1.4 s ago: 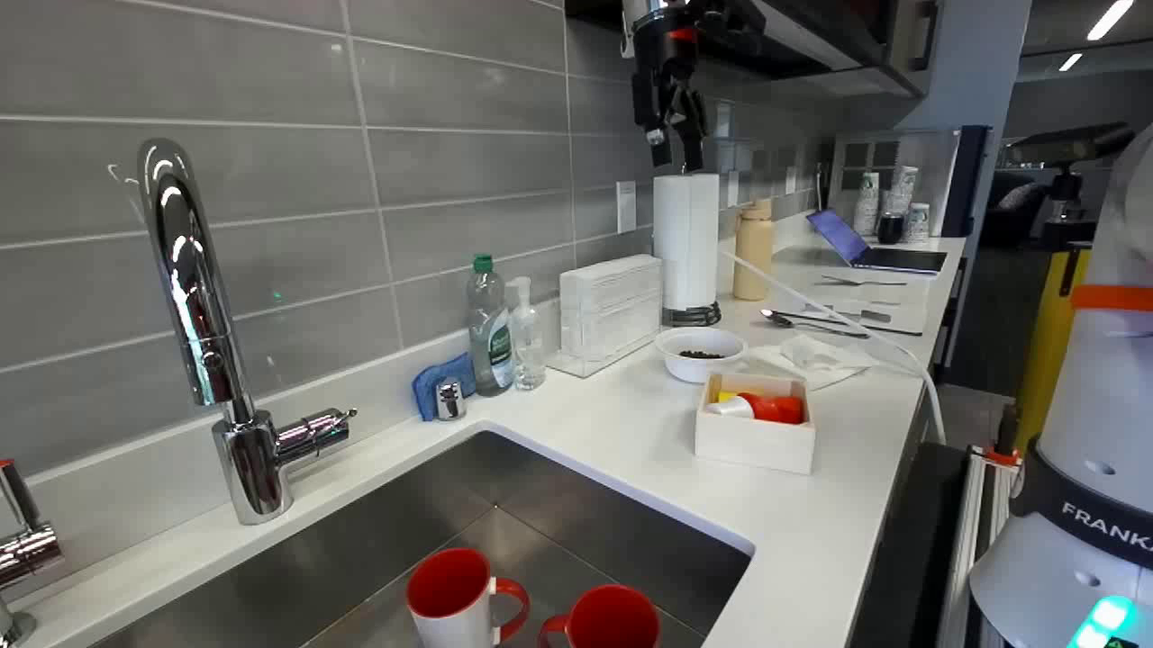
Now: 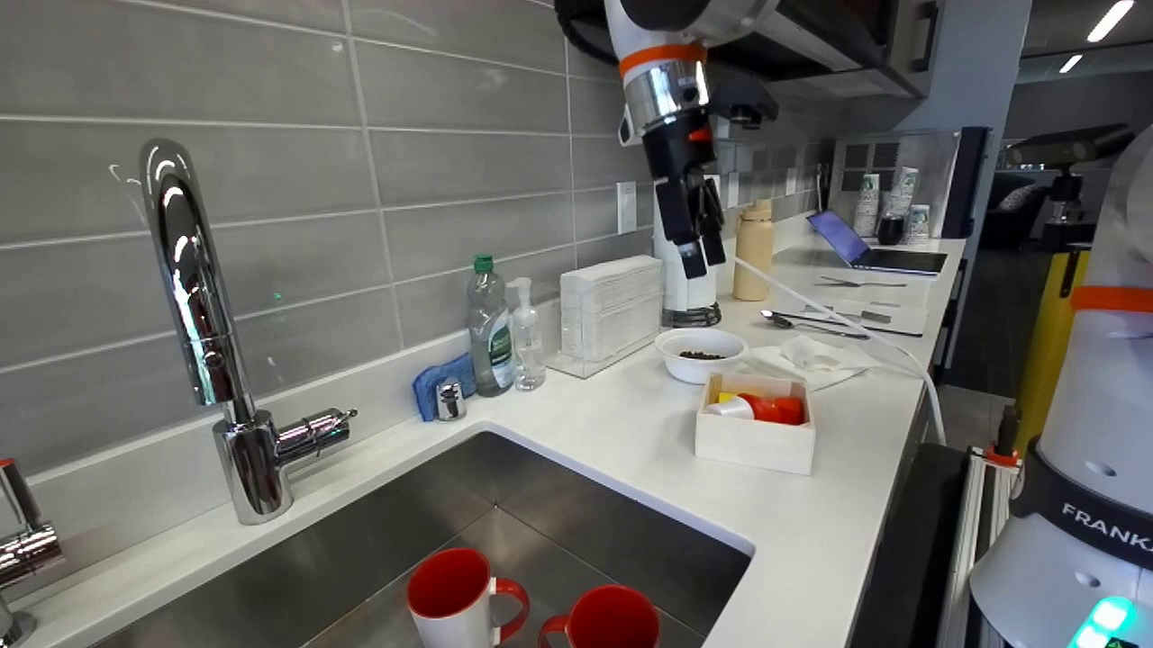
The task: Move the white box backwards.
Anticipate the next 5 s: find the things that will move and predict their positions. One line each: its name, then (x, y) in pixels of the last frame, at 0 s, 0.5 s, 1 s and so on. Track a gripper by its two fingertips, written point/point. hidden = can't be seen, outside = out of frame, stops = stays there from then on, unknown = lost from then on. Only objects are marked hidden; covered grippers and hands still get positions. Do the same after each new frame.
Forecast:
white box with colorful items: (755, 423) (755, 423) (755, 423) (755, 423) (755, 423) (752, 425) (748, 427) (740, 427) (709, 420) (663, 408) (627, 398)
black robot gripper: (695, 275)/(717, 263) (733, 358)/(753, 330) (739, 397)/(759, 363) (738, 424)/(758, 388) (737, 452)/(757, 412) (738, 455)/(751, 426) (738, 458)/(745, 440) (732, 460)/(734, 451) (700, 454)/(702, 447) (650, 439)/(653, 432) (608, 423)/(613, 413)

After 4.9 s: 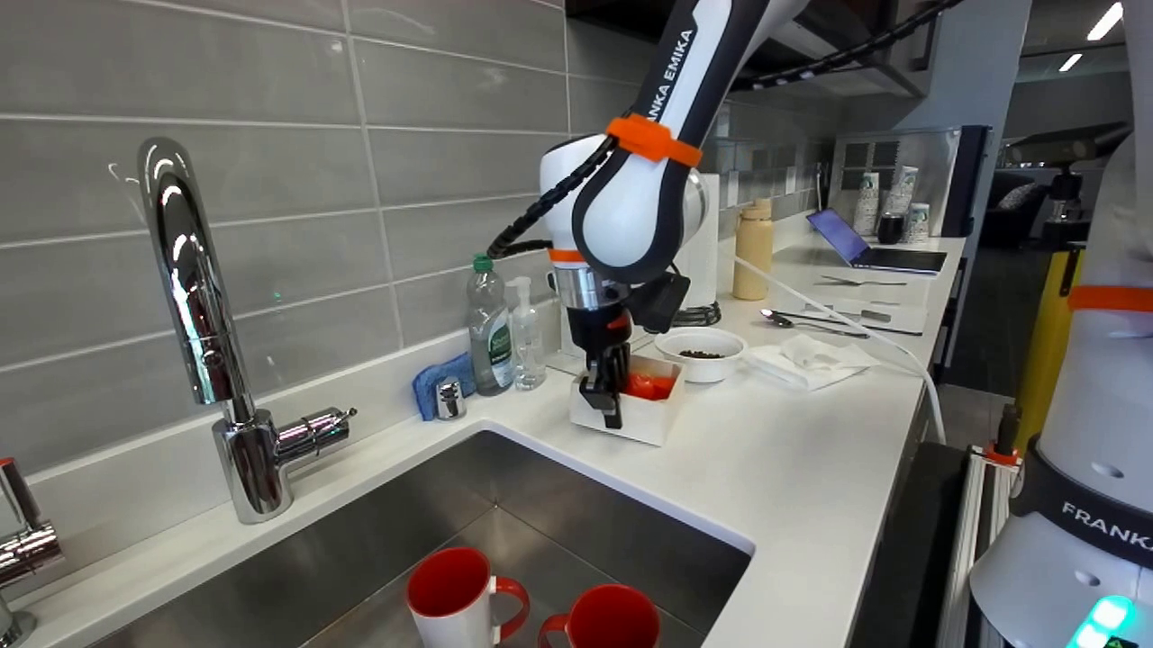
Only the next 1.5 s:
black robot gripper: (612, 427)/(616, 419) (595, 414)/(606, 397) (577, 401)/(595, 374) (560, 389)/(585, 353)

